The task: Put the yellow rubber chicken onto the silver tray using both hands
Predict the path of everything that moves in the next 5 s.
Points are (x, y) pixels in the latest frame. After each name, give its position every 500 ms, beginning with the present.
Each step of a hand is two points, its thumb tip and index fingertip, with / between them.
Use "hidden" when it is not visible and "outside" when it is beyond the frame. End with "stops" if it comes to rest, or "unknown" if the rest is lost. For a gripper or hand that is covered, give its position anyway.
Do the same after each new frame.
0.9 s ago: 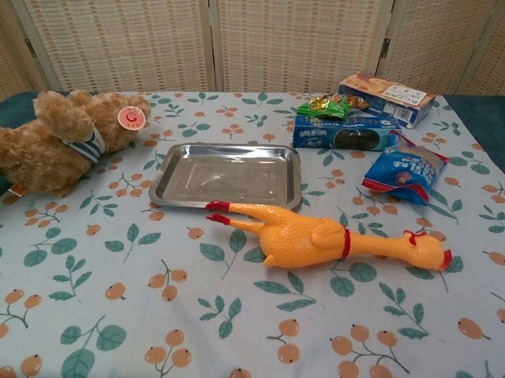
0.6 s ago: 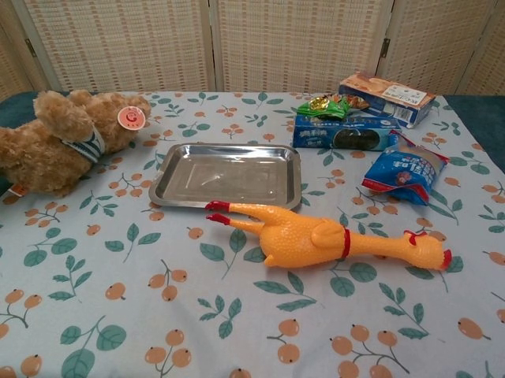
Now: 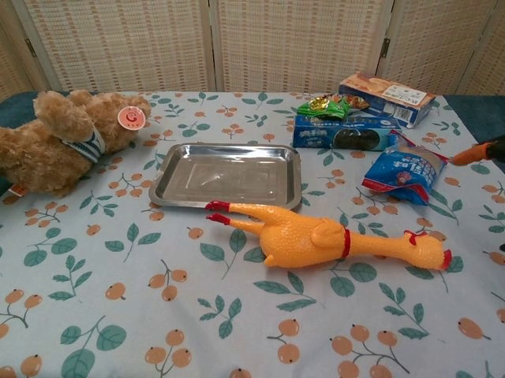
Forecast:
yellow rubber chicken: (324, 240) (324, 240) (326, 243) (279, 211) (229, 196) (196, 190) (180, 193) (172, 194) (169, 189) (172, 183) (175, 187)
left robot hand: outside outside outside (0, 224)/(38, 144) (50, 224)/(86, 146) (128, 216)/(155, 145) (168, 212)/(187, 149) (172, 213)/(183, 162) (170, 211)/(171, 169) (171, 205)/(168, 165) (176, 214)/(172, 171)
right robot hand: (501, 247)/(451, 161) (370, 270)/(350, 229) (369, 252)/(366, 231) (326, 214)/(325, 191) (280, 196)/(279, 172) (247, 191)/(248, 168) (228, 187)/(229, 164) (217, 177)/(219, 157) (216, 167)/(217, 147) (224, 160)/(225, 141) (227, 158)/(229, 141)

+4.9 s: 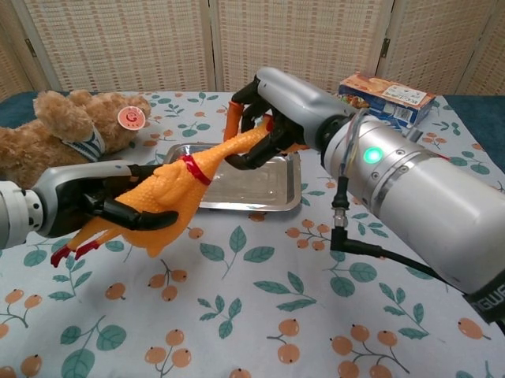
yellow rubber chicken: (176, 188) (173, 184) (172, 181) (174, 184) (185, 170) (214, 144) (243, 142) (246, 163) (255, 173) stops
left robot hand: (177, 216)/(174, 172) (173, 207)/(168, 166) (171, 202)/(164, 162) (176, 208)/(170, 165) (165, 166)/(175, 118) (99, 123)/(115, 71) (51, 132)/(74, 73) (50, 149)/(78, 92) (50, 156)/(83, 99) (0, 135)/(21, 74) outside
right robot hand: (226, 158)/(229, 141) (227, 157)/(230, 139) (227, 155)/(230, 137) (227, 154)/(231, 137) (238, 146)/(242, 129) (263, 131)/(268, 114) (287, 136)/(292, 121) (286, 160)/(286, 106) (306, 179)/(297, 106) (374, 186)/(343, 92) outside

